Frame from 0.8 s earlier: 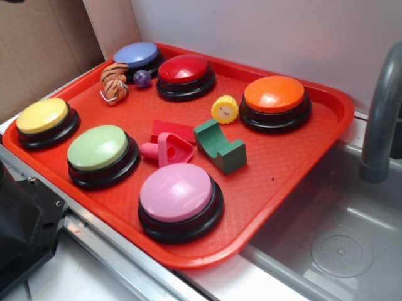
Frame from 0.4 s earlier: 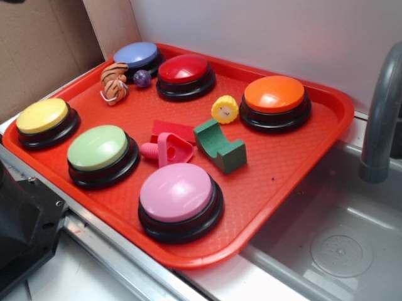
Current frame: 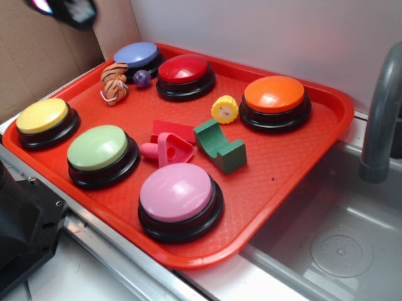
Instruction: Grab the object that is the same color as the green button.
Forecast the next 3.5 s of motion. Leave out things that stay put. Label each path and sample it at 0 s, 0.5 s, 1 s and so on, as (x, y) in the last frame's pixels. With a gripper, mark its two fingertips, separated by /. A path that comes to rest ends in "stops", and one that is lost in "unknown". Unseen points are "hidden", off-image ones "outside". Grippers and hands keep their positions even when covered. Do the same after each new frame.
green arch block: (220, 147) (220, 147) (220, 147) (226, 150) (229, 149) (212, 114) (194, 78) (176, 43)
pink toy screw: (168, 150) (168, 150) (168, 150) (168, 150) (168, 150) (166, 149) (163, 147) (160, 145)
robot's right gripper: (59, 13)/(88, 23) (154, 70)/(188, 85) (190, 104)/(221, 120) (202, 126)/(231, 144) (214, 129)/(233, 140) (207, 139)/(221, 147) (191, 116)/(207, 123) (170, 36)/(188, 40)

